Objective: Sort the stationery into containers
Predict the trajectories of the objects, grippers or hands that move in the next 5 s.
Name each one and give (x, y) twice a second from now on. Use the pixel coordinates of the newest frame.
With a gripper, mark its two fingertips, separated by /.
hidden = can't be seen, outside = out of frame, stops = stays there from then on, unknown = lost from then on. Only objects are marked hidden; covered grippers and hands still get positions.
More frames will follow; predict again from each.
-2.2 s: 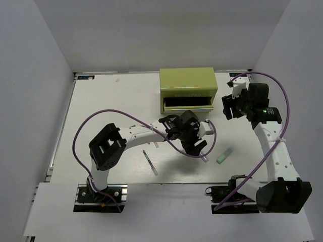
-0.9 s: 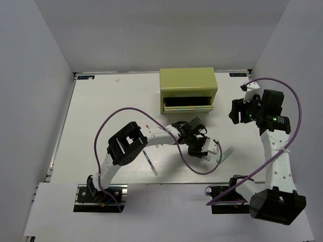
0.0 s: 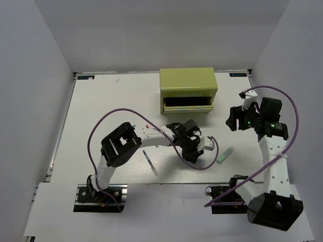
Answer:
light blue highlighter: (195, 159) (192, 133) hidden hidden hidden (182, 105) stops
mint green highlighter: (225, 155) (225, 155) (225, 155) (225, 155) (225, 155) (225, 155) (224, 154) (223, 152) (222, 151) (205, 109) hidden
robot's left gripper: (195, 159)/(195, 163) (193, 135)/(195, 139) (191, 97)/(193, 101) (187, 93)/(190, 101) (185, 83)/(195, 98) (147, 104)/(165, 106) (136, 134)/(152, 130) (137, 136)/(152, 130) (138, 141)/(152, 134) (141, 145)/(155, 138) (142, 145)/(156, 138)
robot's right gripper: (226, 122)/(238, 119) (226, 123)/(238, 119) (227, 123)/(238, 119) (227, 125)/(239, 120) (223, 137)/(230, 127) (224, 153)/(223, 142) (228, 163)/(224, 150) (228, 160)/(224, 151) (223, 153)/(221, 149) (205, 108)/(205, 104) (190, 98)/(190, 94)

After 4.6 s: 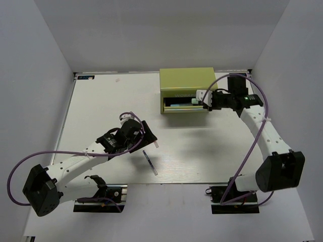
robot's left gripper: (142, 145)/(156, 138) (142, 145)/(156, 138) (142, 144)/(156, 138) (143, 145)/(154, 140) (141, 145)/(153, 140) (143, 144)/(155, 138) (160, 138)/(166, 135) (171, 121)/(175, 118) (177, 110)/(182, 106) (175, 109)/(179, 104) (177, 106)/(179, 103)
robot's right gripper: (202, 103)/(202, 99) (189, 98)/(190, 93) (187, 97)/(187, 97) (183, 115)/(183, 115) (182, 104)/(182, 104) (182, 101)/(182, 101) (182, 114)/(187, 99) (197, 98)/(197, 98) (206, 98)/(207, 98) (210, 96)/(210, 96) (210, 98)/(211, 97)

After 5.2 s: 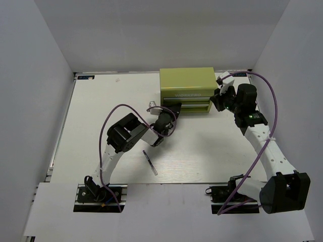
red pen: hidden (152, 136) (152, 136) (152, 136) (152, 136) (152, 136) (152, 136) hidden hidden (157, 132) hidden
robot's left gripper: (178, 105)/(179, 103) (178, 108)/(179, 107) (178, 114)/(179, 113) (173, 118)/(178, 111) (171, 120)/(172, 120) (135, 142)/(147, 135) (120, 153)/(132, 143) (119, 159)/(131, 150) (124, 159)/(135, 150) (132, 157)/(143, 149) (140, 160)/(151, 152)
robot's right gripper: (211, 98)/(211, 97) (209, 99)/(211, 97) (207, 100)/(210, 98) (204, 102)/(211, 97) (200, 107)/(204, 102) (173, 131)/(175, 126) (151, 138)/(156, 130) (150, 140)/(156, 132) (156, 140)/(156, 139) (164, 117)/(164, 116) (187, 102)/(187, 101)

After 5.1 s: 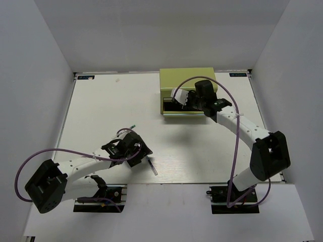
blue pen: (150, 162) (150, 162) (151, 162) (153, 162) (154, 162) (154, 161) (164, 140) (176, 113) (182, 100) (183, 101) hidden
robot's left gripper: (141, 160)/(151, 152) (142, 160)/(153, 152) (145, 159)/(154, 152) (149, 157)/(157, 153) (152, 157)/(156, 156) (152, 157)/(154, 157) (161, 138)/(163, 138) (176, 103)/(177, 103) (177, 95)/(177, 94) (178, 102)/(178, 100) (177, 105)/(180, 98)
robot's right gripper: (188, 101)/(188, 100) (186, 104)/(186, 103) (187, 109)/(188, 101) (187, 108)/(191, 99) (190, 114)/(194, 105) (192, 114)/(198, 104) (192, 114)/(198, 104) (198, 112)/(207, 102) (202, 112)/(212, 102) (204, 111)/(214, 101) (204, 110)/(215, 101)

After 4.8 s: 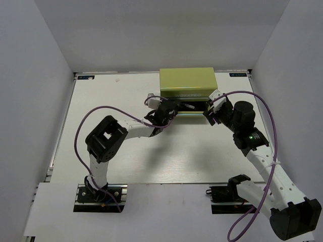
green pen: hidden hidden hidden (124, 132) (123, 132) (125, 133) (134, 128) (151, 110) (170, 102) (177, 103) (178, 105)
robot's left gripper: (177, 103)/(179, 100) (178, 107)/(180, 102) (154, 115)/(158, 113) (130, 129)/(142, 132) (125, 128)/(134, 132) (128, 129)/(131, 130) (136, 132)/(137, 132) (160, 102)/(161, 103) (178, 96)/(179, 97) (183, 101)/(184, 102) (183, 101)/(184, 103)
robot's right gripper: (204, 111)/(215, 101) (204, 111)/(214, 101) (202, 115)/(208, 108) (198, 121)/(206, 110) (199, 120)/(207, 110) (199, 121)/(207, 111) (199, 121)/(207, 111) (201, 120)/(209, 110) (210, 110)/(222, 101) stops

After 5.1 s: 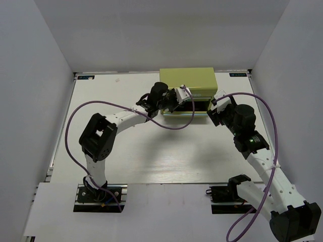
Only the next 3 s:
robot's left gripper: (183, 101)/(184, 102) (186, 97)/(188, 102) (186, 97)/(186, 97) (143, 119)/(155, 121) (131, 135)/(142, 133) stops
robot's right gripper: (212, 111)/(224, 103) (212, 111)/(224, 103) (212, 109)/(212, 109) (192, 122)/(192, 122) (187, 117)/(187, 117) (190, 107)/(190, 107) (187, 113)/(187, 111)

